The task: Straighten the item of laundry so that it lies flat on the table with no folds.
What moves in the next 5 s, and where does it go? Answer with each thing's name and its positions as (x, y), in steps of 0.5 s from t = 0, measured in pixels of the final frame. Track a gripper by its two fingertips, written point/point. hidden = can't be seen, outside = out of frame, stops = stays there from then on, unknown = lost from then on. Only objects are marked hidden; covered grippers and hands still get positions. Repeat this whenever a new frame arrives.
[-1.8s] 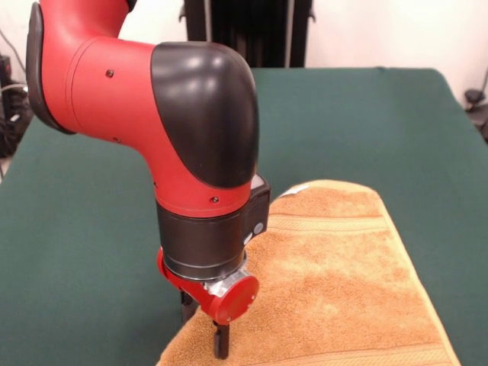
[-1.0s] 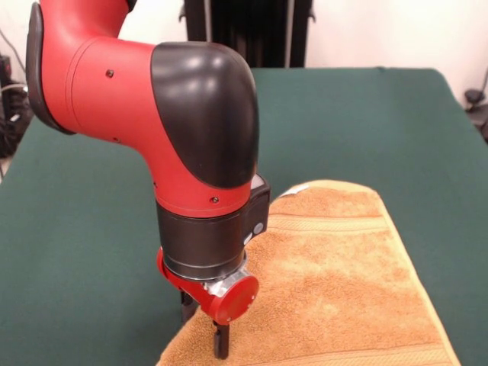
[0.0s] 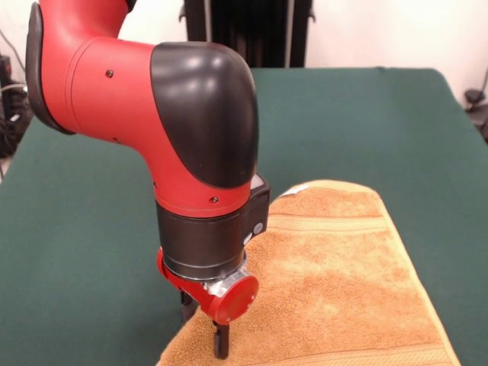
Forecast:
orange towel: (316, 311) (316, 311) (314, 312) (314, 312) (313, 310) (308, 299) (298, 284) (286, 269) (281, 259) (278, 260) (276, 259)
gripper: (214, 353)/(191, 330) (214, 353)/(191, 330) (202, 342)/(201, 341) (202, 342)/(202, 341) (202, 339)/(201, 338) (203, 302)/(202, 302) (207, 253)/(206, 253) (206, 222)/(206, 222) (207, 200)/(207, 200) (202, 202)/(201, 202) (198, 201)/(198, 201)

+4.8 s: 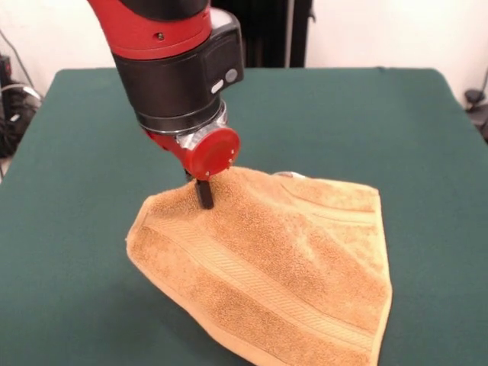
orange towel: (277, 259) (276, 259) (276, 259) (266, 253) (240, 244) (230, 244) (229, 244) (228, 244) (226, 247) (223, 250) (215, 257)
gripper: (198, 202)/(198, 202) (199, 207)/(198, 207) (205, 213)/(205, 213) (190, 211)/(189, 211) (159, 204)/(158, 204) (146, 219)/(146, 219) (146, 220)/(146, 220) (146, 220)/(146, 220) (144, 226)/(144, 225) (140, 236)/(140, 236) (133, 250)/(132, 250)

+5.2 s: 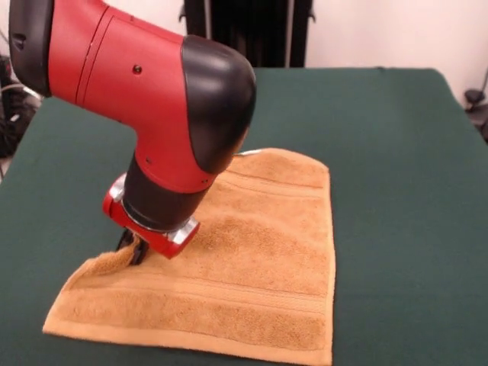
orange towel: (211, 261) (198, 278) (194, 292) (195, 294) (195, 295) (196, 297) (197, 297) (197, 298) (198, 298) (201, 295) (205, 293)
gripper: (125, 261)/(125, 260) (103, 303)/(102, 303) (94, 333)/(94, 333) (94, 337)/(93, 336) (93, 339)/(93, 339) (93, 344)/(93, 343) (93, 346)/(92, 345) (93, 348)/(93, 348) (95, 351)/(91, 346) (108, 364)/(83, 338) outside/(91, 341)

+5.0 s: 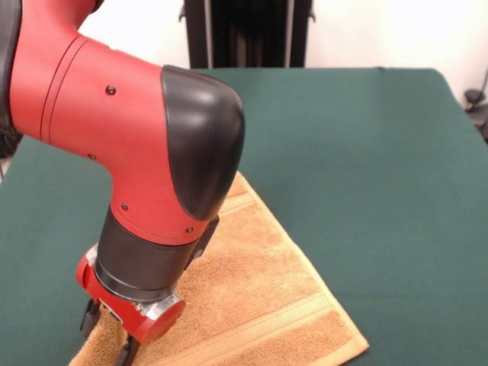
orange towel: (204, 294) (209, 291) (223, 284) (238, 274) (243, 270) (246, 267) (246, 268) (246, 268) (246, 268) (246, 270) (246, 273)
gripper: outside/(89, 340) outside/(99, 341) (144, 345)/(123, 319) (163, 312)/(144, 288) (174, 284)/(156, 262) (174, 258)/(158, 236) (179, 226)/(162, 205) (184, 193)/(166, 174) (196, 221)/(176, 202) (236, 273)/(213, 255) (234, 283)/(210, 262)

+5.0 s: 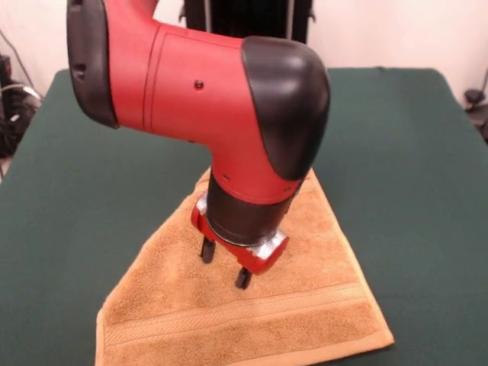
orange towel: (246, 273) (245, 285) (242, 303) (242, 322) (244, 332) stops
gripper: (233, 286)/(208, 265) (233, 302)/(211, 275) (234, 331)/(218, 299) outside/(220, 332) outside/(218, 346) (213, 355)/(207, 322) (136, 290)/(141, 260) (52, 264)/(65, 240) (63, 258)/(70, 237) (98, 274)/(98, 252) (117, 271)/(117, 245)

